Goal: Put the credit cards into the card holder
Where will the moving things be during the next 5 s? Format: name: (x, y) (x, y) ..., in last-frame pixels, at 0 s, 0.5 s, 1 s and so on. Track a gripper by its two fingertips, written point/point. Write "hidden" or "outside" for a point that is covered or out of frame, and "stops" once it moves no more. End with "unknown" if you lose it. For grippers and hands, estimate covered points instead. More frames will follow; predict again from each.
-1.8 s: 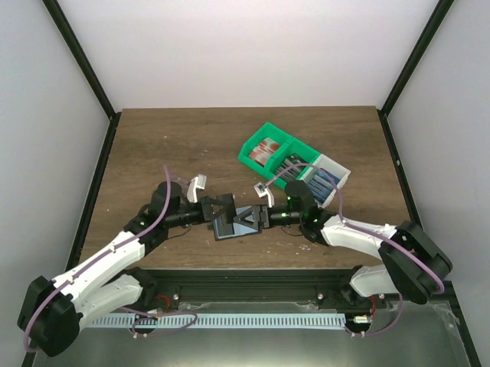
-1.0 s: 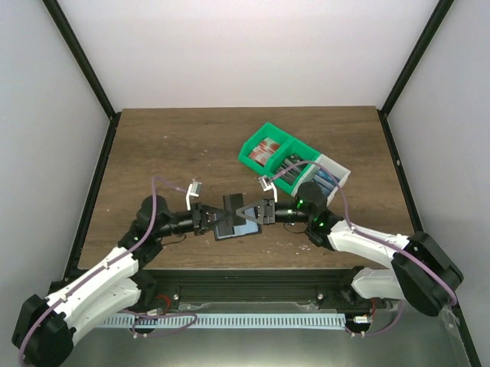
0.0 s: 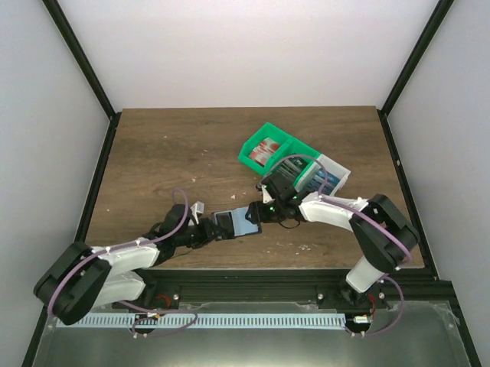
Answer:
black credit card: (224, 226) (226, 223) (227, 219) (228, 222) (232, 222) (238, 220) (237, 221) (238, 221) (241, 220) stops
robot's left gripper: (223, 230)/(223, 230) (230, 225)/(230, 225) (227, 221)/(227, 221) (226, 224)/(226, 224) (232, 225)/(232, 225) (236, 222)/(236, 222) (232, 225)/(235, 222) (231, 225)/(233, 224) (236, 224)/(236, 224) (235, 224)/(237, 223) (214, 223)/(226, 218)

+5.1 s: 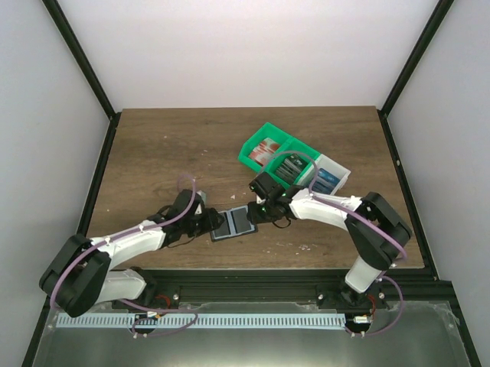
robot's left gripper: (212, 224)/(224, 219) (207, 226)/(219, 222) (211, 227)/(222, 223) (217, 226)/(226, 221) (226, 224)/(234, 219) (233, 224)/(240, 219) (221, 205)/(233, 201) (205, 206)/(224, 202) (211, 207)/(229, 203) (213, 207)/(231, 203) (215, 208)/(232, 203)
robot's right gripper: (248, 217)/(257, 216) (247, 220)/(256, 219) (243, 224)/(252, 223) (242, 225)/(251, 224) (245, 220)/(254, 219) (253, 201)/(266, 201) (290, 174)/(307, 175) (308, 169)/(326, 170) (314, 178)/(328, 177) (318, 173)/(328, 172) (322, 170)/(330, 169)

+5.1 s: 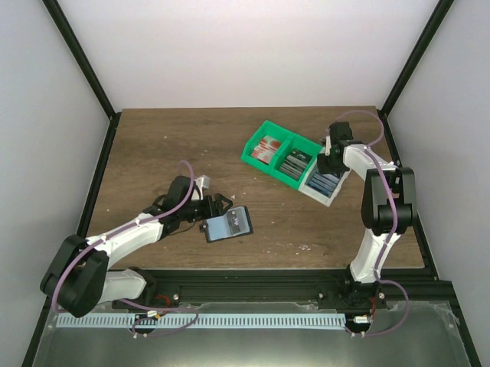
robot's right gripper: (322, 168)/(331, 168) (328, 165)/(335, 165) (333, 165)/(341, 165) (331, 165)/(335, 164) (324, 169)/(327, 168) (320, 170)/(326, 170) (320, 170)/(330, 169) (323, 164)/(331, 164) (319, 168)/(328, 168) stops

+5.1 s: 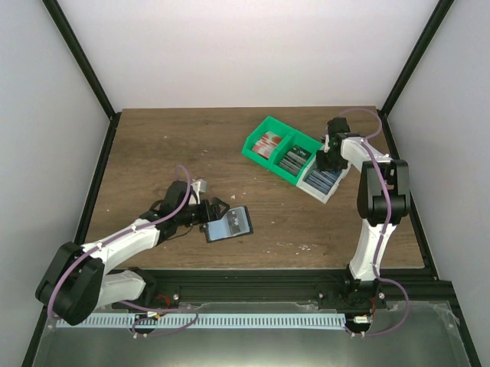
joined green and white card bins: (295, 159) (295, 159) (295, 159) (293, 161) (287, 170) (280, 179) (280, 179) (280, 179) (281, 178) (283, 175) (285, 172)
blue credit card: (327, 173) hidden hidden hidden hidden (292, 206) (292, 206) (292, 206) (293, 205) (293, 202) (292, 199)
robot's left gripper: (212, 211)/(229, 207) (212, 212)/(229, 207) (212, 211)/(229, 207) (216, 212)/(232, 207) (230, 211)/(246, 206) (239, 210)/(255, 202) (254, 201)/(269, 193) (261, 204)/(273, 198) (259, 206)/(269, 201) (259, 202)/(268, 195) (260, 196)/(271, 188)
robot's right gripper: (322, 167)/(329, 168) (320, 167)/(331, 168) (315, 173)/(326, 173) (310, 185)/(320, 185) (296, 198)/(307, 197) (277, 209)/(289, 208) (290, 187)/(305, 185) (295, 200)/(310, 199) (296, 204)/(309, 203) (296, 197)/(306, 198) (296, 195)/(306, 196)

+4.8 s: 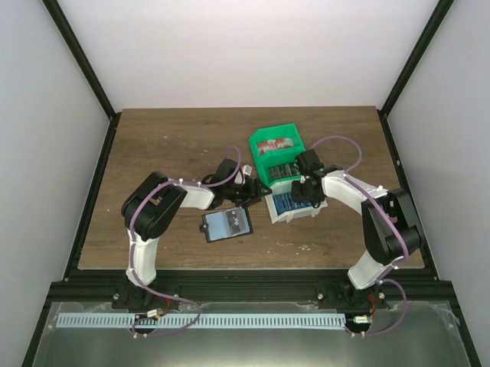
blue credit card: (292, 200) (292, 199) (295, 198) (297, 202) (298, 204) (299, 204) (300, 204) (300, 204) (301, 203) (304, 203) (306, 203)
robot's left gripper: (260, 198)/(271, 190) (257, 187)/(267, 179) (262, 186)/(274, 178) (259, 194)/(270, 189) stops
robot's right gripper: (296, 196)/(306, 197) (296, 195)/(307, 195) (297, 194)/(308, 195) (299, 193)/(310, 194) (301, 195)/(309, 196) (302, 194)/(310, 195) (304, 192)/(312, 194) (301, 194)/(312, 196) (302, 195)/(311, 196) (303, 194)/(312, 196) (307, 191)/(314, 192)

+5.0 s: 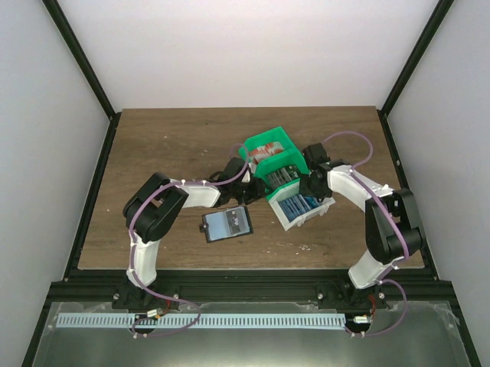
blue credit card: (306, 203) (308, 202) (307, 202) (307, 201) (302, 194) (279, 194) (252, 221) (238, 224) (232, 219) (229, 219) (228, 219)
robot's left gripper: (261, 195)/(270, 191) (261, 196)/(270, 191) (262, 196)/(271, 192) (261, 196)/(270, 192) (252, 196)/(268, 192) (230, 182)/(253, 179) (207, 208)/(222, 205) (209, 226)/(218, 222) (210, 229)/(218, 226) (206, 227)/(214, 224) (203, 224)/(213, 221)
robot's right gripper: (308, 191)/(314, 192) (313, 188)/(317, 188) (314, 197)/(319, 196) (314, 194)/(314, 194) (309, 169)/(309, 169) (276, 195)/(276, 195) (248, 222)/(248, 222) (227, 220)/(227, 220) (229, 217)/(229, 217) (227, 219)/(227, 219) (225, 217)/(225, 217)

